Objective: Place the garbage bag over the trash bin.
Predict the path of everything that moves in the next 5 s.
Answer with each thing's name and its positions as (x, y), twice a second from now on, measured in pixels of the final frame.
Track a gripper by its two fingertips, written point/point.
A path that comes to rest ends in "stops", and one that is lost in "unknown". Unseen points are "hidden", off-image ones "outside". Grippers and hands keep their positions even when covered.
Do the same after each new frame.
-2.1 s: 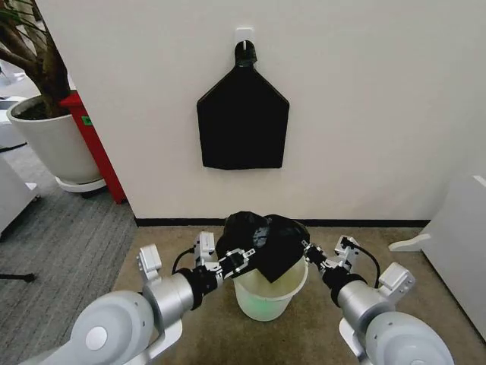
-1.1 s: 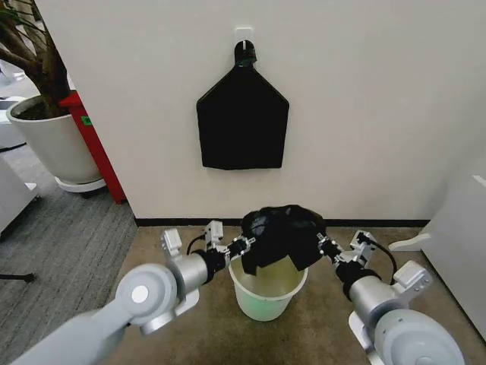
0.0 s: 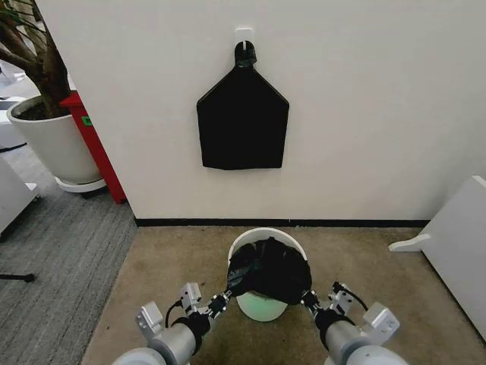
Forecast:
robot's left gripper: (233, 288)/(233, 288) (233, 301)/(233, 301) (238, 299)/(238, 299) (242, 305)/(242, 305) (227, 318)/(237, 306) (223, 323)/(245, 306) (206, 277)/(234, 283) (210, 271)/(236, 277) (218, 270)/(229, 273) (220, 264)/(220, 264) (220, 263)/(220, 263)
robot's right gripper: (301, 287)/(301, 287) (308, 294)/(308, 294) (305, 288)/(305, 288) (302, 289)/(300, 287) (316, 300)/(301, 286) (331, 300)/(304, 278) (317, 256)/(287, 256) (313, 266)/(291, 265) (311, 264)/(306, 264) (313, 260)/(313, 260) (316, 262)/(316, 262)

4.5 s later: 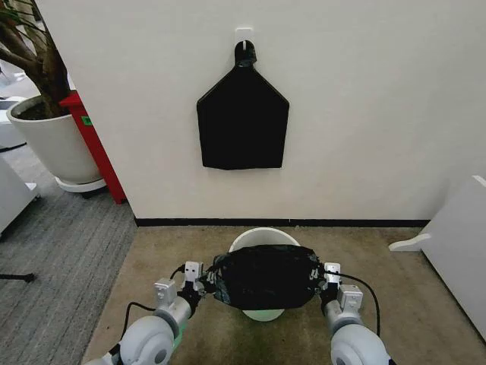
robot's left gripper: (220, 264)/(220, 264) (220, 263)/(220, 263) (221, 265)/(221, 265) (218, 261)/(223, 261) (203, 260)/(222, 262) (200, 260)/(226, 262) (205, 262)/(231, 263) (205, 254)/(231, 254) (165, 235)/(197, 241) (139, 246)/(177, 249) (135, 250)/(174, 251)
robot's right gripper: (313, 260)/(313, 260) (316, 262)/(316, 262) (310, 264)/(309, 264) (313, 260)/(306, 260) (324, 260)/(303, 258) (336, 259)/(311, 252) (327, 261)/(303, 254) (332, 254)/(306, 249) (334, 215)/(307, 223) (304, 210)/(285, 224) (288, 218)/(273, 234)

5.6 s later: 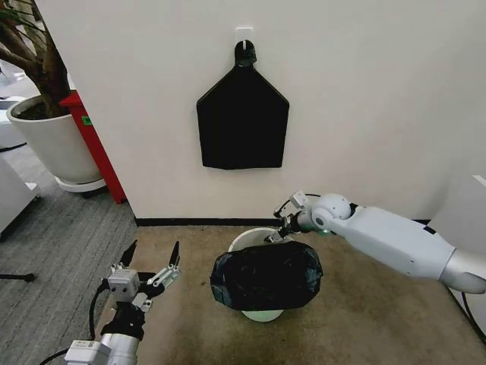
black garbage bag: (267, 277) (261, 273) (255, 262) (258, 256) (257, 260) (257, 264) (259, 268) stops
pale green trash bin: (264, 274) (262, 272) (262, 264) (269, 260) (270, 267) (271, 273) (272, 276) stops
robot's left gripper: (135, 243)/(174, 243) (137, 243)/(176, 242) (141, 244)/(180, 244) (144, 242)/(182, 242) (143, 241)/(183, 241) (146, 244)/(185, 244) (147, 243)/(187, 244) (155, 238)/(192, 240) (183, 237)/(213, 241) (215, 239)/(245, 245) (220, 253)/(249, 258)
robot's right gripper: (278, 228)/(265, 239) (276, 236)/(270, 241) (276, 232)/(276, 232) (293, 236)/(293, 236) (304, 254)/(304, 254) (305, 270)/(305, 270) (310, 273)/(298, 266) (327, 258)/(301, 244) (324, 247)/(295, 236) (325, 259)/(298, 245) (329, 257)/(302, 242)

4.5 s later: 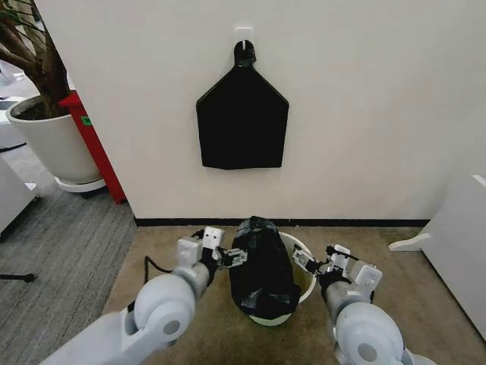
black garbage bag: (262, 269) (262, 269) (262, 269) (263, 270) (264, 271) (266, 272) (262, 270) (254, 244) (245, 236) (246, 233) (247, 230)
pale green trash bin: (275, 278) (275, 278) (275, 278) (276, 278) (277, 279) (279, 280) (275, 278) (270, 253) (263, 243) (262, 241) (262, 239)
robot's left gripper: (215, 239)/(245, 245) (220, 253)/(249, 258) (225, 259)/(253, 264) (230, 265)/(256, 268) (239, 266)/(251, 267) (242, 268)/(244, 268) (238, 264)/(240, 264) (232, 236)/(234, 236) (226, 222)/(228, 222) (224, 224)/(225, 224) (227, 213)/(229, 213)
robot's right gripper: (325, 259)/(298, 245) (329, 257)/(302, 242) (333, 258)/(306, 243) (335, 260)/(308, 244) (337, 262)/(310, 246) (337, 264)/(310, 248) (332, 248)/(304, 234) (308, 234)/(280, 226) (290, 217)/(262, 215) (288, 224)/(263, 216) (282, 222)/(261, 212)

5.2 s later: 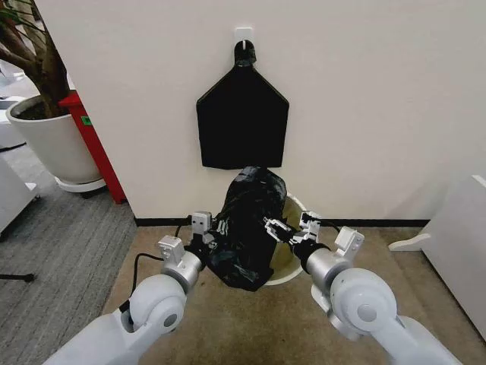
black garbage bag: (247, 229) (248, 236) (250, 232) (254, 234) (258, 239) (260, 238) (259, 239) (257, 236) (253, 230) (254, 229) (264, 236)
pale green trash bin: (262, 238) (263, 245) (260, 241) (264, 255) (267, 259) (267, 256) (266, 255) (262, 249) (257, 243) (257, 243) (266, 260)
small black plastic scrap: hidden hidden hidden hidden hidden hidden (338, 211) (339, 202) (341, 188) (332, 180) (340, 173)
robot's left gripper: (227, 210)/(229, 211) (226, 217)/(227, 217) (219, 213)/(221, 213) (219, 222)/(220, 222) (220, 221)/(221, 221) (219, 224)/(220, 224) (219, 225)/(220, 225) (217, 223)/(218, 223) (213, 219)/(215, 219) (214, 211)/(215, 211) (225, 216)/(226, 217)
robot's right gripper: (281, 222)/(264, 214) (277, 213)/(273, 212) (293, 200)/(293, 200) (303, 199)/(303, 199) (308, 214)/(308, 214) (329, 209)/(318, 206) (337, 213)/(310, 207) (335, 202)/(304, 205) (336, 189)/(304, 199) (327, 180)/(298, 202) (337, 173)/(307, 187)

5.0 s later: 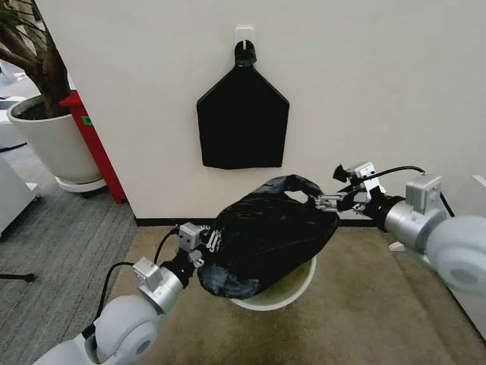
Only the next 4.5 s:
black garbage bag: (264, 236) (258, 237) (254, 232) (247, 224) (244, 219) (245, 217) (246, 215) (246, 196) (247, 176) (249, 176)
pale green trash bin: (266, 260) (268, 258) (265, 249) (257, 238) (253, 231) (254, 229) (255, 227) (255, 206) (254, 186) (256, 186)
small black plastic scrap: (340, 173) hidden (349, 235) (341, 222) (337, 214) hidden hidden hidden (261, 294) (242, 316)
robot's left gripper: (225, 216)/(226, 217) (223, 214)/(224, 214) (218, 210)/(220, 210) (208, 211)/(210, 211) (212, 216)/(213, 216) (214, 212)/(215, 211) (213, 209)/(215, 209) (205, 189)/(206, 189) (218, 173)/(219, 173) (219, 171)/(221, 171)
robot's right gripper: (337, 173)/(307, 187) (344, 206)/(321, 198) (346, 230)/(323, 212) (343, 228)/(321, 208) (320, 197)/(297, 183) (299, 231)/(276, 219) (310, 226)/(286, 215) (311, 193)/(287, 184) (277, 173)/(254, 163) (273, 202)/(248, 191)

